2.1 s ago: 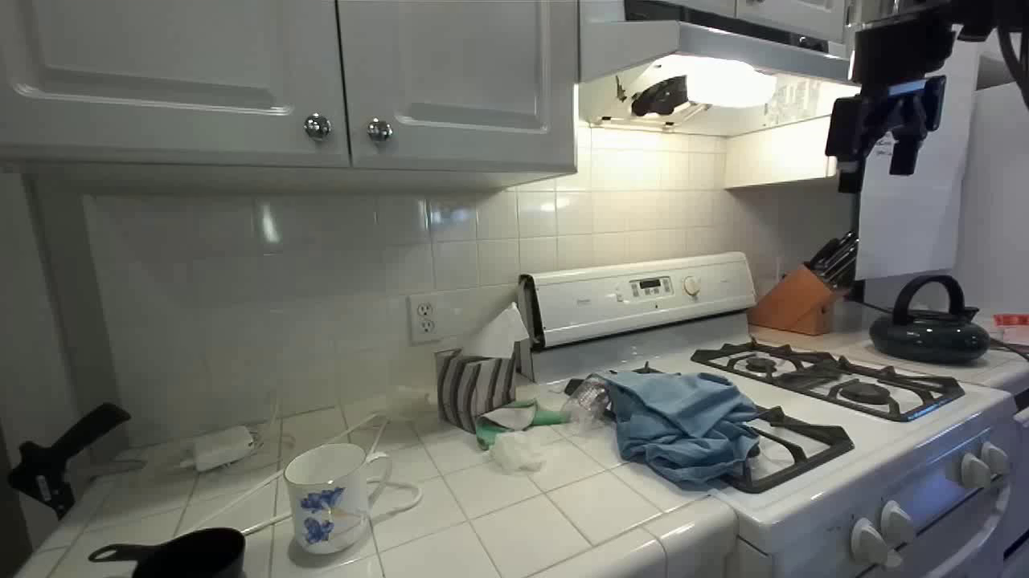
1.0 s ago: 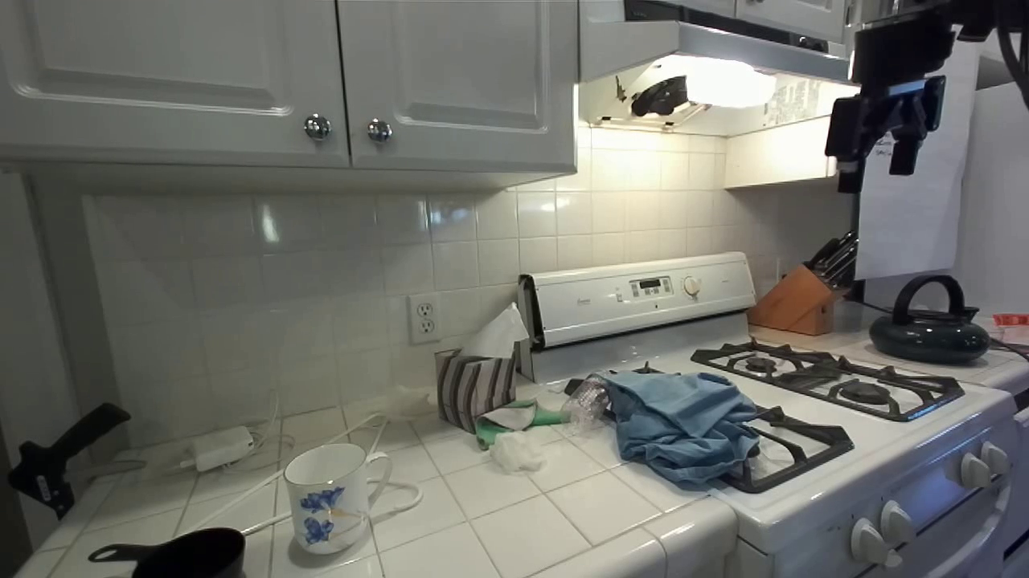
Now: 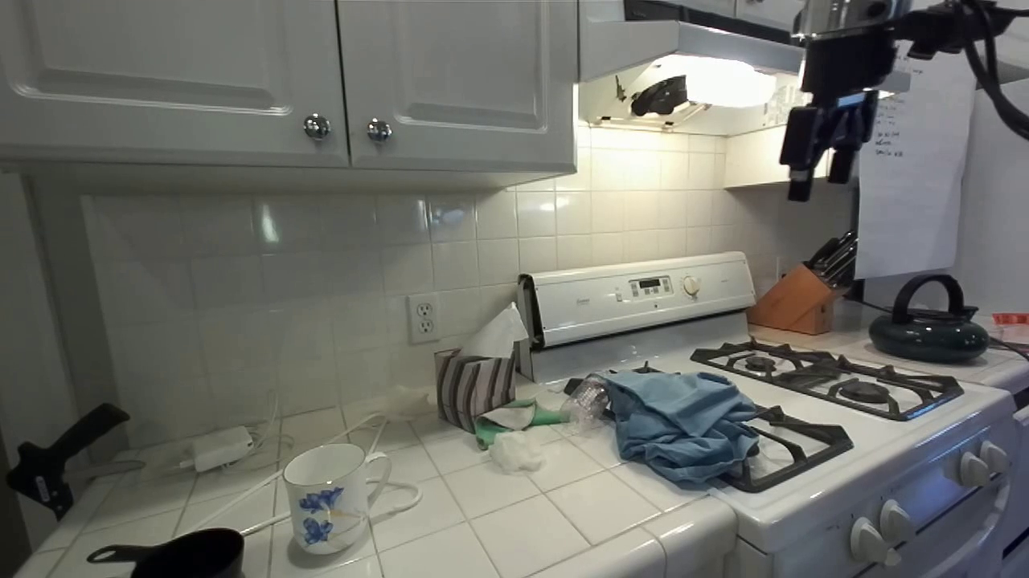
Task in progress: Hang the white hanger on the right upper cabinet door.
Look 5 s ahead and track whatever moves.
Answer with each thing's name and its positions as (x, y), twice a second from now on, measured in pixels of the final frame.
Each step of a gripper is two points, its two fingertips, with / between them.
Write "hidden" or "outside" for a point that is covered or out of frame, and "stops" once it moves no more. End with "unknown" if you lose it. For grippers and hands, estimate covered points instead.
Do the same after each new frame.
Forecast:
gripper: (835, 184)/(798, 201) (682, 247)/(663, 269) (581, 311)/(576, 345) (575, 313)/(570, 347) (518, 354)/(510, 390) (448, 372)/(426, 405) (433, 404)/(397, 435) (431, 419)/(394, 451) (429, 440)/(395, 473) (424, 450)/(394, 484) (425, 459)/(400, 488)

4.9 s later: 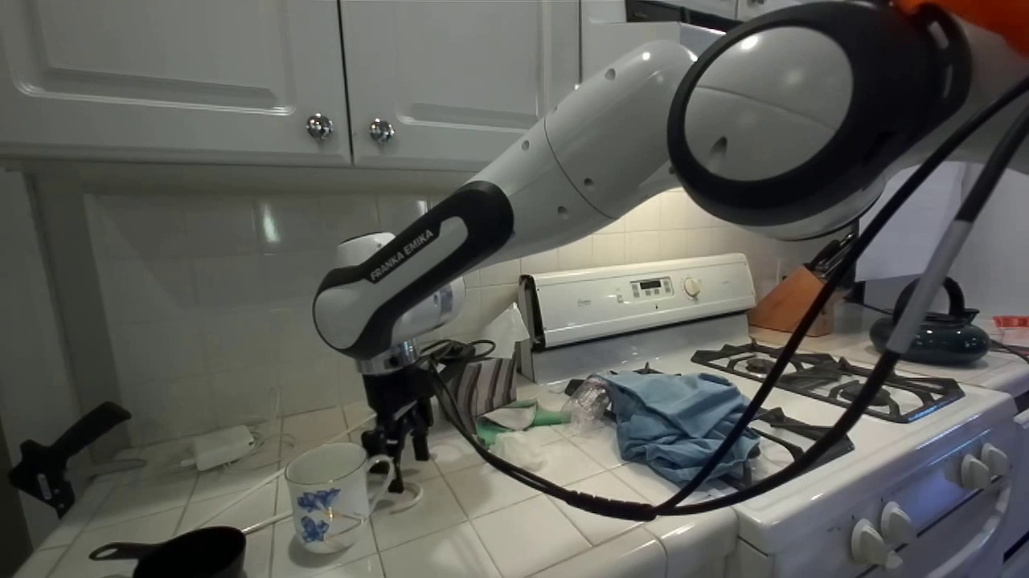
white plastic hanger: (283, 501) (283, 501) (282, 498) (275, 482) (254, 438) (265, 389) (328, 369) (394, 387) (440, 403) (486, 369) (492, 323)
gripper: (424, 458)/(398, 489) (428, 462)/(410, 483) (424, 471)/(419, 476) (421, 471)/(418, 475) (384, 430)/(380, 433) (393, 383)/(390, 385) (449, 362)/(447, 364) (522, 364)/(520, 367) (598, 357)/(597, 360) (612, 269)/(614, 272) (577, 192)/(581, 194)

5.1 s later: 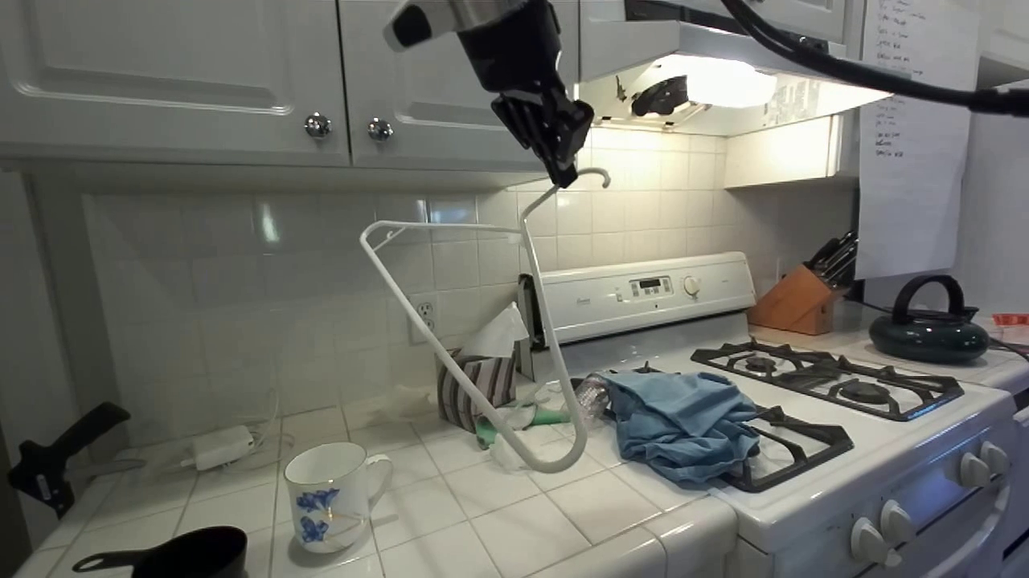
white plastic hanger: (489, 313) (478, 307) (467, 283) (426, 247) (360, 212) (330, 209) (310, 218) (307, 219) (306, 218) (306, 217) (317, 218)
gripper: (564, 180)/(568, 182) (536, 167)/(541, 169) (500, 155)/(505, 156) (439, 119)/(446, 120) (374, 89)/(381, 91) (355, 89)/(363, 91) (340, 100)/(347, 103) (340, 110)/(347, 112) (336, 109)/(343, 111) (339, 105)/(345, 108) (347, 113)/(353, 115)

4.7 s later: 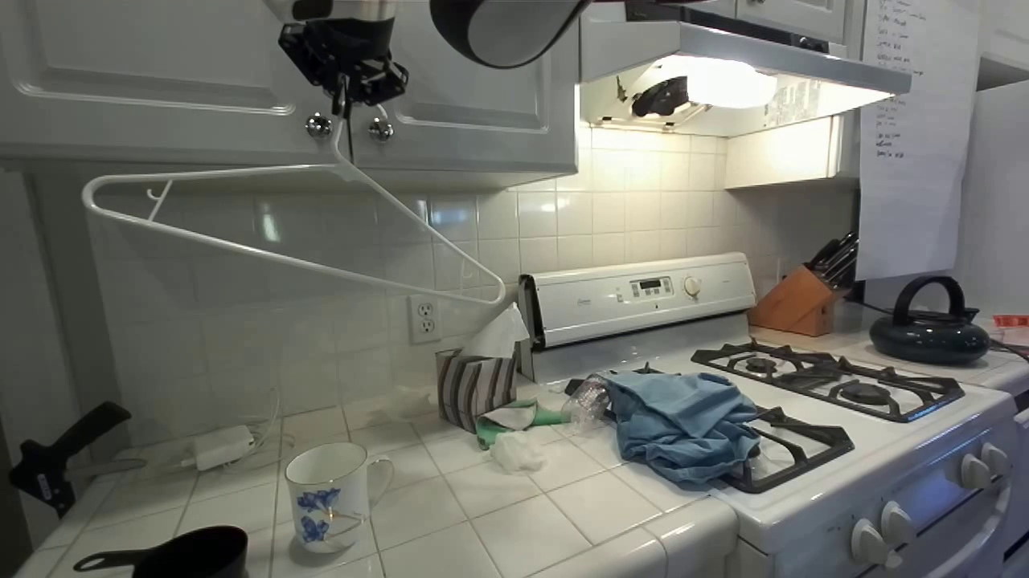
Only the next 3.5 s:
white plastic hanger: (306, 217) (323, 218) (328, 222) (327, 223) (369, 231) (361, 236) (336, 240) (380, 250)
gripper: (339, 108)/(345, 111) (351, 113)/(358, 116) (355, 121)/(361, 123) (357, 126)/(363, 129) (349, 123)/(368, 131) (331, 117)/(387, 140) (328, 111)/(399, 139) (454, 118)/(530, 120)

